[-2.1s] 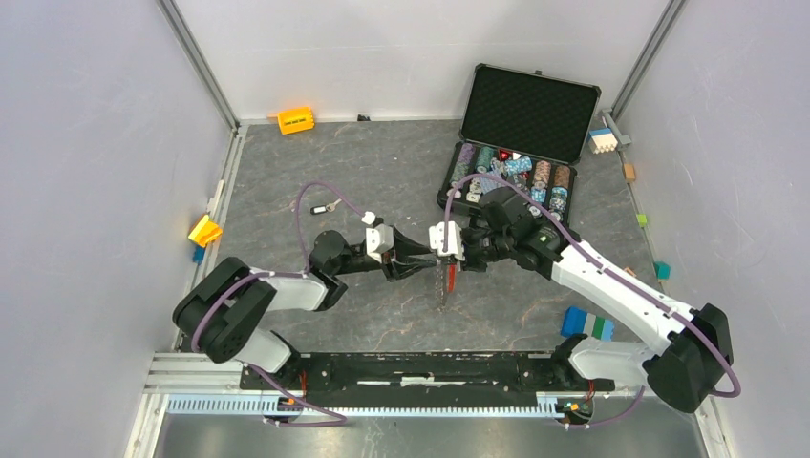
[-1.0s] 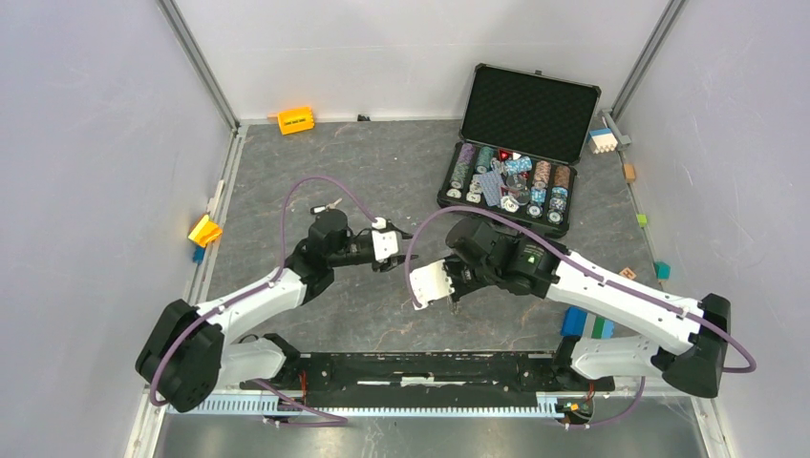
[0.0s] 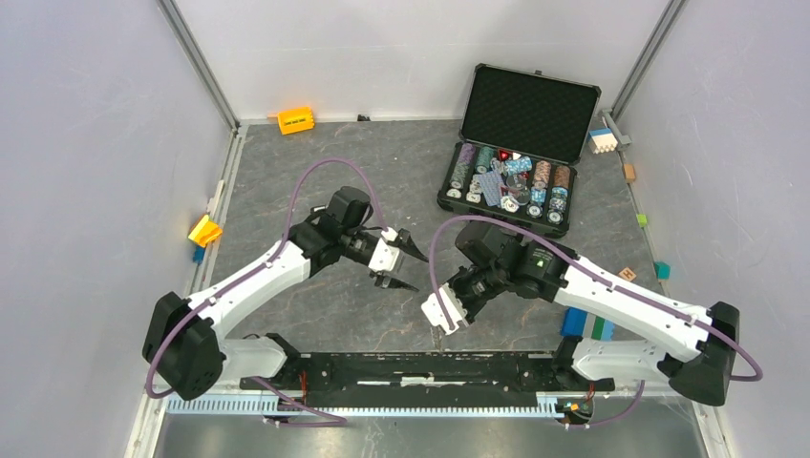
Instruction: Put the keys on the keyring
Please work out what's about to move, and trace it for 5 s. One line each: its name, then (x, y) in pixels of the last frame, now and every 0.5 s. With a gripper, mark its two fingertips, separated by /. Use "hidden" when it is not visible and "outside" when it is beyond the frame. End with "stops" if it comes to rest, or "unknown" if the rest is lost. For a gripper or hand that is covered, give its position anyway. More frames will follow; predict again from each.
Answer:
metal keyring with red handle: (439, 318) (439, 319) (440, 319) (445, 314) (449, 313) (449, 312) (449, 311) (447, 312) (443, 310) (440, 300) (434, 290)
robot's left gripper: (429, 263)/(419, 289) (439, 285)/(423, 310) (434, 301)/(430, 307) (430, 306)/(430, 306) (431, 307)/(431, 307) (431, 306)/(431, 306) (432, 305)/(432, 305) (432, 305)/(432, 305) (428, 297)/(428, 297) (424, 291)/(424, 291) (431, 280)/(431, 280)
robot's right gripper: (438, 307)/(438, 307) (433, 311)/(433, 311) (438, 309)/(438, 309) (441, 308)/(441, 308) (443, 310)/(443, 310) (443, 307)/(443, 307) (446, 301)/(446, 301) (449, 292)/(449, 292) (454, 300)/(447, 275) (454, 302)/(447, 283) (445, 304)/(438, 289)

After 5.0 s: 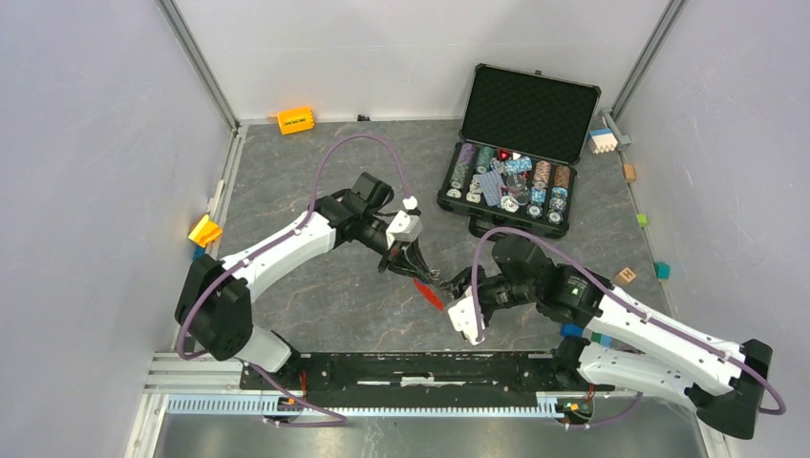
robot's right gripper: (445, 305)/(439, 289) (443, 293)/(439, 283) (447, 283)/(445, 273) (450, 294)/(445, 278) (448, 289)/(446, 284) (447, 282)/(447, 282) stops

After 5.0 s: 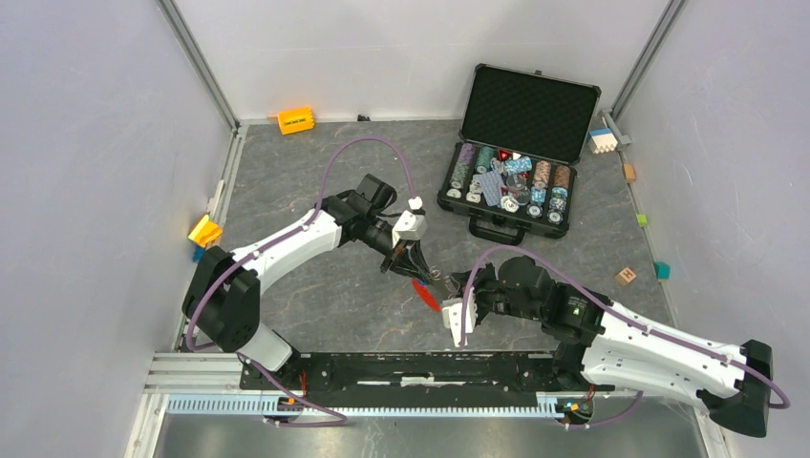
metal keyring with red handle: (433, 288) (433, 290) (429, 285) (425, 281) (424, 278) (422, 270) (421, 267) (423, 265) (422, 268) (421, 276) (421, 287)
key with blue tag: (421, 280) (421, 279) (419, 279) (420, 274) (424, 262) (420, 256) (418, 256) (417, 256) (418, 257) (418, 259) (412, 266)
robot's left gripper: (431, 281)/(431, 281) (430, 279)/(430, 279) (434, 268)/(420, 289) (425, 246)/(411, 273) (408, 243)/(402, 262) (418, 250)/(414, 265) (418, 252)/(416, 261) (419, 252)/(417, 259) (421, 253)/(421, 254) (422, 259)/(422, 259) (417, 266)/(417, 266)
robot's right gripper: (450, 277)/(450, 277) (449, 282)/(449, 282) (445, 284)/(445, 284) (432, 266)/(432, 266) (427, 262)/(427, 262) (423, 257)/(423, 257) (424, 252)/(424, 252) (425, 254)/(425, 254) (425, 254)/(425, 254) (428, 257)/(428, 252) (436, 270)/(435, 257)

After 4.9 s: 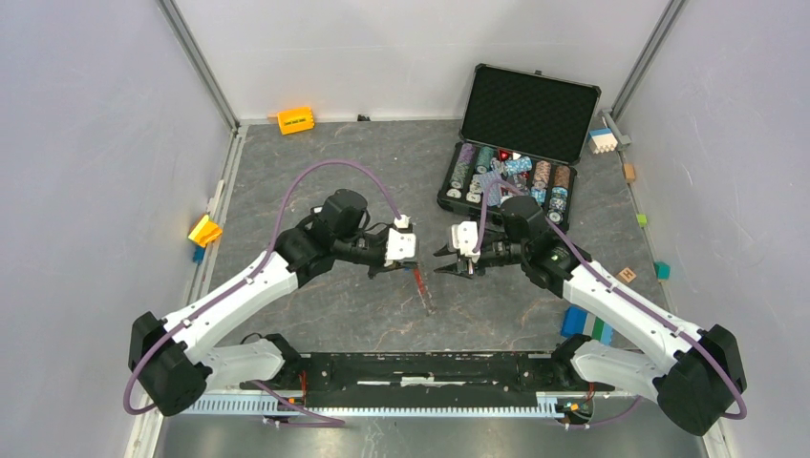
robot's left gripper: (417, 265)/(417, 265) (418, 267)/(418, 267) (423, 268)/(423, 268) (424, 266)/(424, 266) (426, 264)/(426, 264) (426, 264)/(426, 264) (427, 266)/(427, 266) (428, 267)/(428, 267) (430, 266)/(430, 266) (412, 239)/(413, 270) (404, 257)/(401, 286)
robot's right gripper: (435, 269)/(434, 256) (434, 270)/(433, 259) (428, 269)/(427, 259) (433, 262)/(432, 248) (434, 269)/(433, 263) (432, 271)/(431, 265) (430, 271)/(429, 265) (429, 269)/(428, 266) (430, 266)/(430, 266) (434, 272)/(434, 272) (438, 290)/(438, 290)

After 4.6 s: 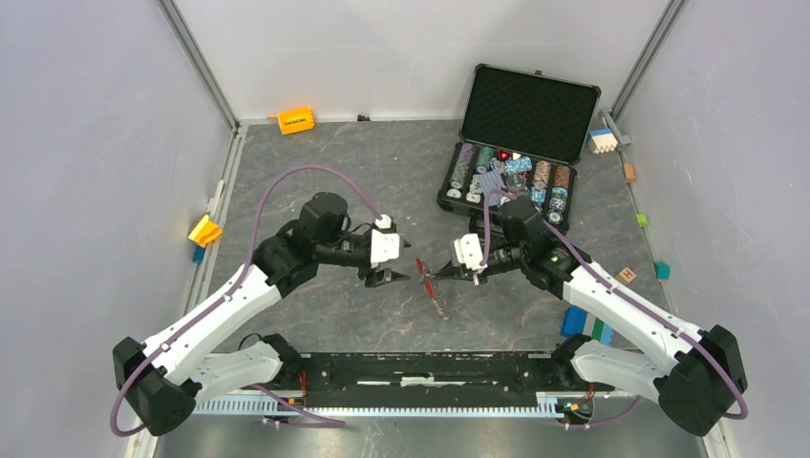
robot's left gripper: (410, 247)/(410, 276) (401, 254)/(399, 283) (391, 248)/(393, 273) (406, 261)/(404, 278) (415, 260)/(413, 275) (419, 261)/(418, 270) (422, 261)/(422, 261) (420, 266)/(420, 266) stops
robot's right gripper: (434, 276)/(434, 276) (439, 291)/(439, 291) (433, 281)/(433, 281) (425, 264)/(425, 264) (422, 261)/(422, 261) (423, 260)/(423, 260) (423, 261)/(423, 261) (427, 266)/(426, 260) (427, 267)/(427, 260) (424, 270)/(424, 267) (422, 270)/(422, 268)

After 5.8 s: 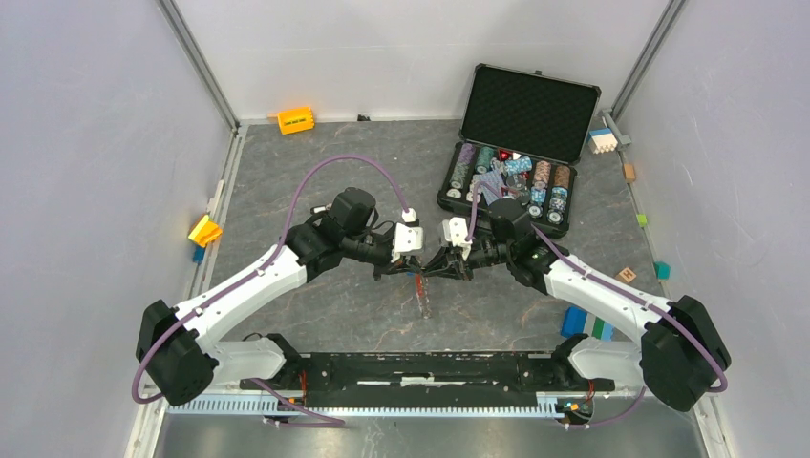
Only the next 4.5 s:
metal keyring with red handle: (421, 290) (421, 290) (425, 287) (430, 276) stops
key with black tag: (324, 207) (324, 207) (324, 207) hidden hidden (324, 207) (324, 207) (325, 211) (338, 229) (360, 248)
key with blue tag: (416, 273) (416, 273) (417, 268) (424, 259) (425, 257) stops
robot's left gripper: (421, 270)/(421, 270) (421, 270)/(421, 270) (422, 265)/(422, 273) (388, 227)/(393, 251) (333, 207)/(347, 225) (322, 195)/(336, 204) (324, 201)/(335, 207) (327, 205)/(333, 208) (339, 223)/(342, 224) (363, 243)/(363, 243)
robot's right gripper: (422, 273)/(422, 272) (422, 273)/(422, 273) (425, 269)/(425, 269) (430, 263)/(430, 263) stops

